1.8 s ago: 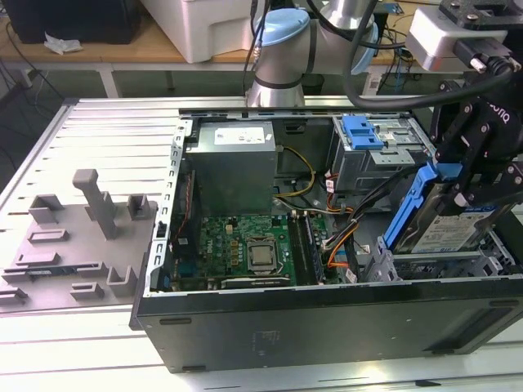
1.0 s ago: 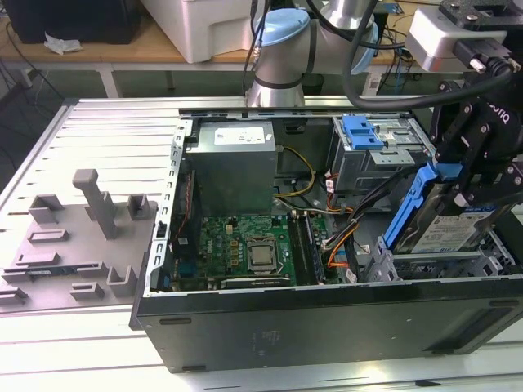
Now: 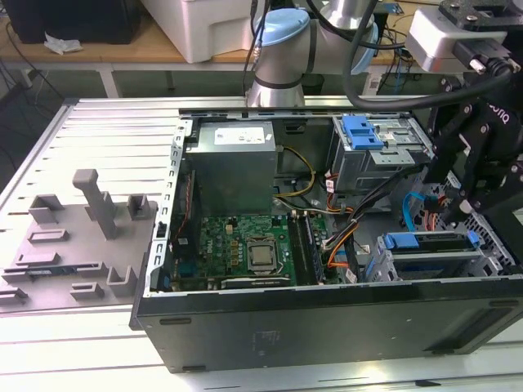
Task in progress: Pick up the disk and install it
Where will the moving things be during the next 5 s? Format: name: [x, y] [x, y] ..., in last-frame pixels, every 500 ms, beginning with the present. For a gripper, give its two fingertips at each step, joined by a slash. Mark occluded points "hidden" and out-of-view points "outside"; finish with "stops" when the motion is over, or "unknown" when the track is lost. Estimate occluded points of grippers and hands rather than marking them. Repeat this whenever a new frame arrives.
gripper: [435, 182]/[452, 212] [432, 172]/[460, 218] [432, 172]/[460, 218] [432, 172]/[459, 219] [431, 172]/[459, 219] [434, 171]/[462, 217] [444, 171]/[471, 216] [448, 171]/[472, 216] [452, 178]/[470, 212] [456, 179]/[470, 209] [460, 182]/[474, 211]

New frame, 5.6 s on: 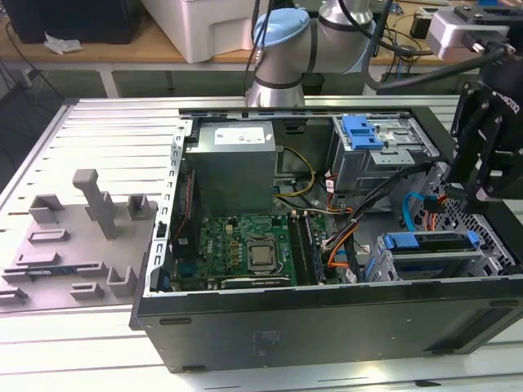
gripper: [456, 178]/[471, 204] [451, 168]/[465, 193] [452, 159]/[466, 182] [451, 159]/[465, 180] [453, 163]/[469, 180] [448, 155]/[464, 169] [450, 156]/[466, 171] [447, 159]/[462, 174] [448, 162]/[464, 177] [448, 165]/[464, 178] [447, 172]/[463, 185]

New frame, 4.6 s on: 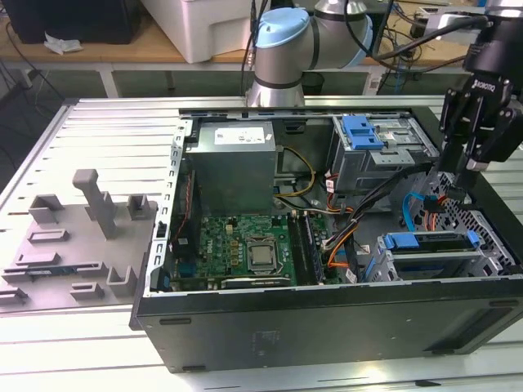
gripper: [448, 166]/[464, 180] [447, 173]/[463, 187] [447, 177]/[464, 190] [447, 180]/[464, 193] [449, 181]/[466, 193] [449, 182]/[466, 194] [449, 182]/[466, 195] [448, 182]/[465, 195] [451, 187]/[460, 193] stops

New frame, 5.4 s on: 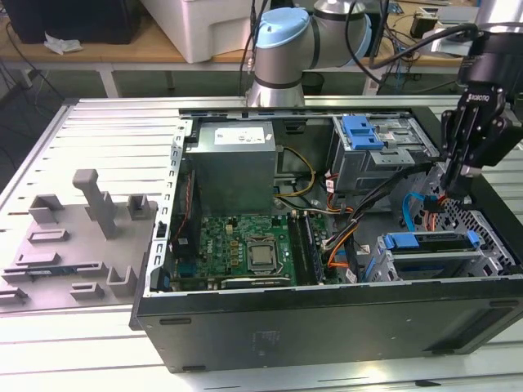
black power connector with colored wires: [453, 193] [452, 193] [452, 194] [451, 195] [450, 193] [449, 188] [449, 183] stops
gripper: [453, 185]/[460, 189] [454, 186]/[460, 190] [453, 187]/[460, 191] [455, 189]/[458, 190] [453, 187]/[456, 188] [452, 180]/[455, 182] [452, 173]/[455, 175] [449, 171]/[452, 172] stops

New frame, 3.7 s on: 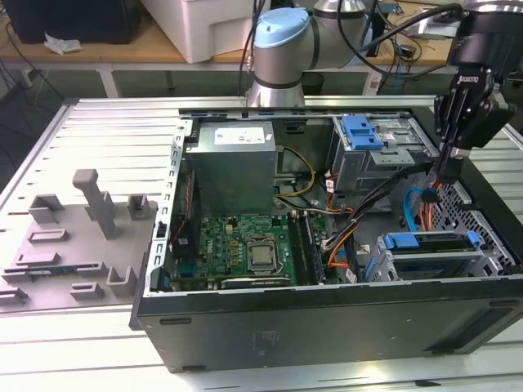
black power connector with colored wires: [445, 179] [445, 180] [446, 181] [447, 182] [448, 184] [448, 183] [448, 182] [450, 181] [455, 184] [460, 193] [462, 201]
gripper: [447, 170]/[450, 172] [445, 169]/[447, 171] [445, 170]/[447, 172] [448, 174]/[451, 176] [451, 176]/[453, 178] [451, 176]/[454, 179] [449, 174]/[452, 177] [453, 172]/[455, 175] [457, 174]/[460, 177] [462, 183]/[465, 187] [466, 197]/[469, 201]

